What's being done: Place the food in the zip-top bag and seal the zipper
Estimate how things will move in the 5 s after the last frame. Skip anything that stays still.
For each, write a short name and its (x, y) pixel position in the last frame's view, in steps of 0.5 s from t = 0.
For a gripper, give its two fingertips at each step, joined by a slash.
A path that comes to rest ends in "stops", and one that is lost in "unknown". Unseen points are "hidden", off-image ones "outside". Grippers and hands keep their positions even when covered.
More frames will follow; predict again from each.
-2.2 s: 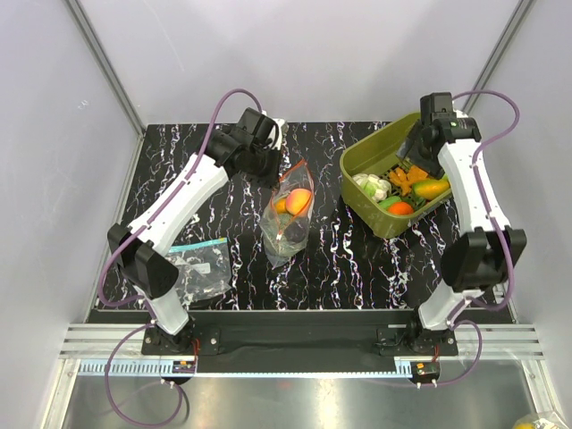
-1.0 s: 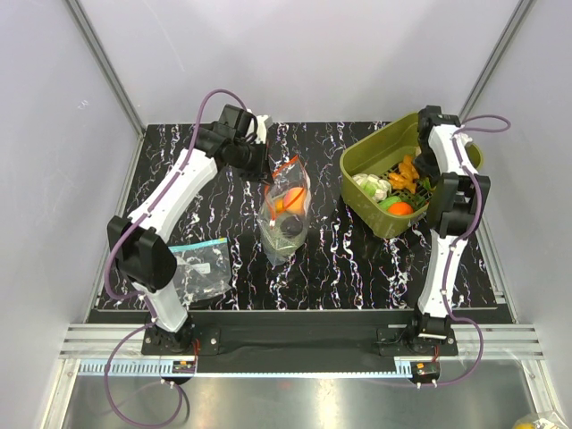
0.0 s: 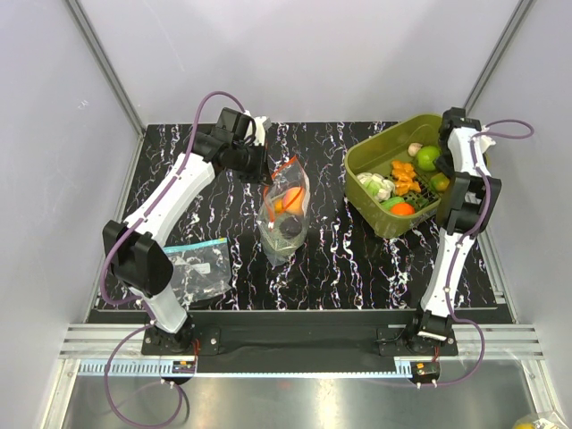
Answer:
clear zip-top bag with orange zipper: (285, 212) (285, 213) (285, 214) (286, 218) (286, 219) (285, 218) (285, 216) (300, 223) (321, 233) (316, 236) (308, 230)
yellow-green mango: (442, 181) (386, 176) (331, 171) (299, 183) (288, 194) (282, 203) (275, 211) (288, 216) (307, 222) (306, 223) (301, 216)
pink-orange peach: (295, 200) (295, 201) (296, 201) (292, 202) (290, 202) (288, 201) (287, 200) (311, 210) (343, 223) (341, 231) (330, 231)
netted green melon: (283, 234) (283, 235) (283, 235) (285, 236) (285, 236) (285, 236) (284, 237) (300, 243) (321, 251) (314, 255) (298, 250)
robot's left gripper: (272, 184)/(272, 184) (272, 182)/(272, 182) (277, 186)/(277, 186) (274, 188)/(274, 188) (273, 189)/(273, 189) (271, 189)/(271, 189) (270, 191)/(270, 191) (271, 189)/(271, 189) (315, 182)/(315, 182) (311, 196)/(321, 198) (257, 174)/(281, 178)
robot's right gripper: (445, 177)/(455, 188) (426, 138)/(441, 151) (328, 148)/(347, 157) (284, 174)/(304, 178) (279, 183)/(309, 187) (298, 186)/(322, 188) (309, 179)/(330, 180) (314, 189)/(314, 189) (312, 203)/(312, 203) (317, 214)/(317, 214) (329, 213)/(329, 213)

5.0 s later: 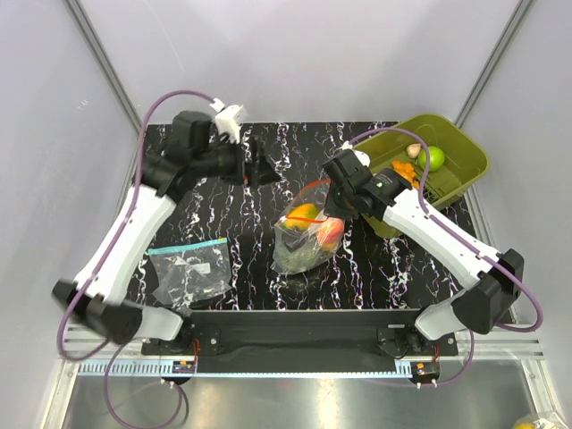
clear zip-top bag with orange zipper: (308, 230) (310, 222) (310, 221) (310, 221) (311, 219) (313, 215) (301, 217) (309, 236) (307, 237) (306, 238) (299, 240)
yellow-green mango: (301, 216) (301, 210) (301, 210) (301, 209) (303, 208) (307, 205) (308, 208) (312, 226) (309, 228) (308, 228) (302, 229)
pink-orange peach: (330, 231) (332, 222) (332, 221) (332, 221) (333, 220) (337, 217) (321, 223) (327, 248) (324, 250) (321, 252) (313, 257)
netted green melon: (298, 250) (302, 246) (302, 245) (302, 245) (303, 244) (307, 240) (285, 233) (287, 248) (285, 250) (283, 250) (275, 249)
robot's left gripper: (257, 174)/(281, 179) (252, 209)/(265, 216) (269, 203)/(275, 208) (271, 215)/(278, 222) (282, 211)/(285, 213) (289, 203)/(289, 203) (293, 200)/(293, 200) (287, 215)/(287, 215) (284, 220)/(284, 220) (283, 219)/(283, 219) (276, 218)/(276, 218)
robot's right gripper: (329, 213)/(329, 213) (329, 201)/(329, 201) (325, 199)/(325, 199) (326, 197)/(326, 197) (327, 197)/(327, 197) (321, 196)/(334, 197) (300, 195)/(311, 181) (297, 216)/(297, 197) (284, 220)/(283, 205) (281, 216)/(280, 211) (279, 213)/(279, 213)

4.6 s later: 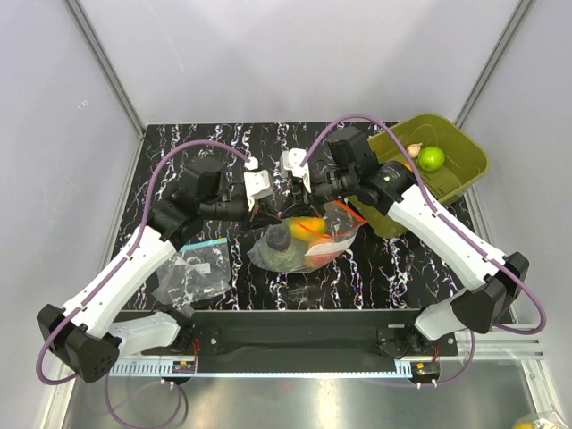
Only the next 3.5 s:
clear zip-top bag with orange zipper: (306, 239) (297, 241) (286, 232) (293, 218) (318, 202) (329, 193) (325, 191) (327, 189)
yellow-green mango: (307, 228) (301, 229) (289, 223) (298, 213) (327, 197) (339, 185) (333, 182) (336, 181)
pink-orange peach: (321, 252) (311, 259) (301, 255) (303, 245) (322, 230) (334, 218) (328, 215) (330, 213)
netted green melon: (282, 250) (273, 249) (268, 241) (279, 226) (303, 207) (311, 199) stops
robot's left gripper: (283, 220)/(283, 220) (272, 214)/(272, 214) (239, 185)/(239, 185) (258, 176)/(258, 176) (322, 156)/(322, 156) (330, 152)/(330, 152) (293, 142)/(318, 150) (203, 182)/(231, 177)
robot's right gripper: (280, 213)/(280, 213) (280, 212)/(280, 212) (317, 221)/(317, 221) (336, 230)/(336, 230) (371, 226)/(371, 226) (382, 204)/(382, 204) (370, 172)/(400, 179) (377, 171)/(403, 187)

